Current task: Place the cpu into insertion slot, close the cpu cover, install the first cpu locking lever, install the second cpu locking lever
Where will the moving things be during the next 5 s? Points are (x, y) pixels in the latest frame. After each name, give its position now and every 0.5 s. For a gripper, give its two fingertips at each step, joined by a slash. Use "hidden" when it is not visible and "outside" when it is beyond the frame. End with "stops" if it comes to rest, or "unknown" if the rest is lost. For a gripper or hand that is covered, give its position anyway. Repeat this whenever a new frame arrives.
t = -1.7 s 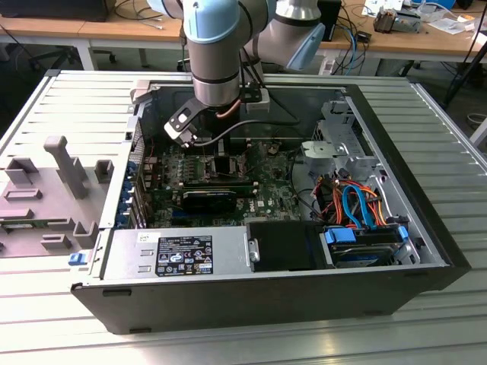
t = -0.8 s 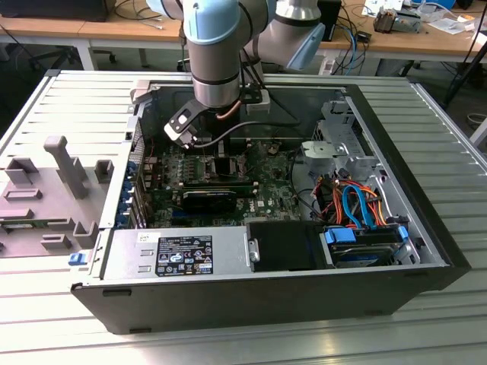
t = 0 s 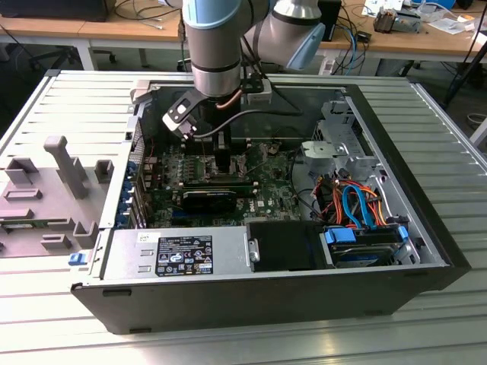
gripper: (224, 171)/(223, 154) (224, 169)/(224, 153) (224, 164)/(224, 159) (225, 161)/(225, 161) (223, 158)/(223, 158) (222, 156)/(222, 156) (222, 154)/(222, 153) (222, 154)/(222, 153) (224, 156)/(224, 156) (228, 156)/(228, 156) (230, 155)/(230, 155)

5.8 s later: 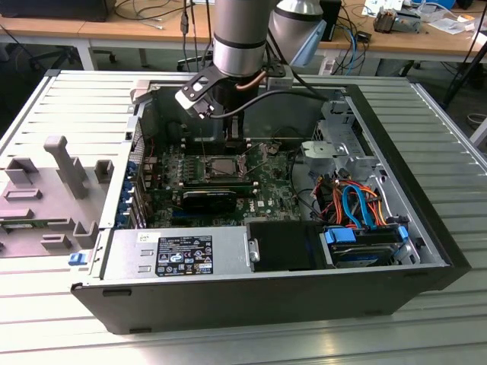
gripper: (230, 153)/(230, 153) (230, 153)/(230, 152) (230, 152)/(230, 152) (230, 151)/(230, 151) (231, 147)/(231, 146) (232, 145)/(232, 145) (237, 145)/(237, 145) (243, 144)/(243, 144) (247, 144)/(247, 144) (250, 144)/(250, 144) (253, 144)/(253, 144)

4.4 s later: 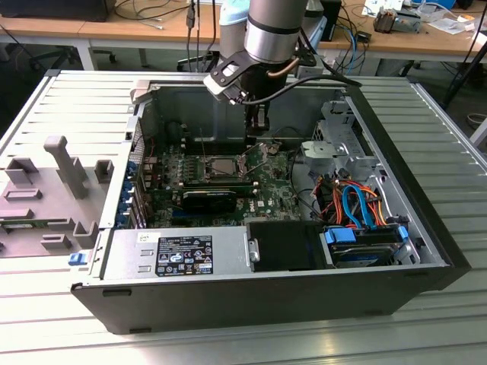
gripper: (249, 144)/(249, 144) (252, 144)/(252, 144) (255, 144)/(255, 143) (257, 143)/(257, 143) (261, 144)/(261, 144) (262, 145)/(262, 145) (266, 145)/(266, 145) (270, 146)/(270, 145) (271, 146)/(271, 146) (274, 146)/(274, 146) (276, 146)/(276, 146)

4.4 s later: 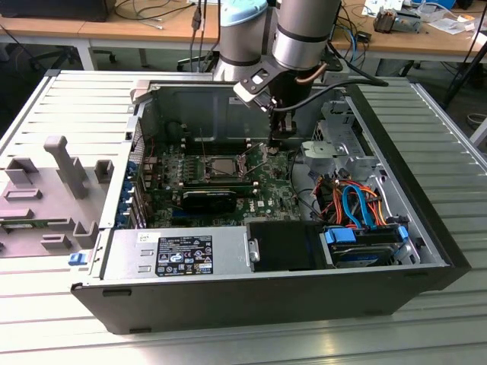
gripper: (273, 146)/(273, 146) (275, 146)/(275, 146) (277, 146)/(277, 146) (279, 147)/(279, 147) (281, 148)/(281, 147) (281, 149)/(281, 149) (280, 152)/(280, 151) (276, 151)/(276, 151) (271, 151)/(271, 151) (266, 151)/(266, 151) (261, 152)/(261, 151)

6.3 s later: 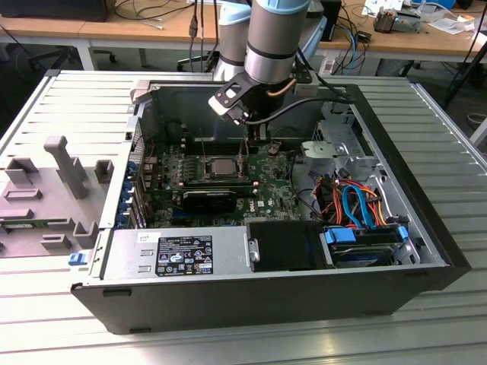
metal CPU socket cover: (243, 154) (236, 158) (230, 163) (224, 166) stops
metal CPU locking lever: (242, 144) (241, 143) (240, 143) (239, 143) (238, 143) (237, 143) (236, 143) (235, 143) stops
gripper: (251, 152)/(251, 152) (248, 152)/(248, 152) (246, 152)/(246, 152) (243, 153)/(243, 152) (241, 153)/(241, 153) (241, 153)/(241, 153) (239, 153)/(239, 153) (237, 153)/(237, 153) (235, 153)/(235, 153) (232, 154)/(232, 153) (229, 154)/(229, 154)

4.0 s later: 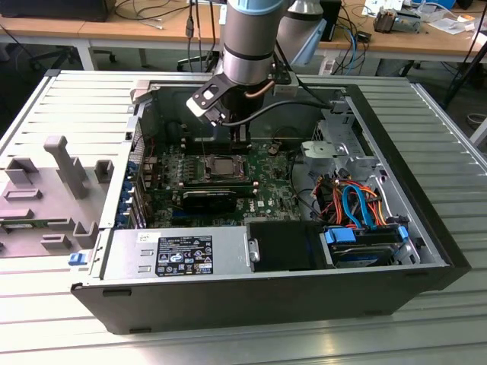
metal CPU locking lever: (234, 144) (233, 144) (232, 145) (230, 145) (229, 146) (227, 146) stops
gripper: (235, 153)/(235, 153) (232, 154)/(232, 153) (229, 154)/(229, 154) (227, 154)/(227, 154) (225, 154)/(225, 154) (223, 154)/(223, 154) stops

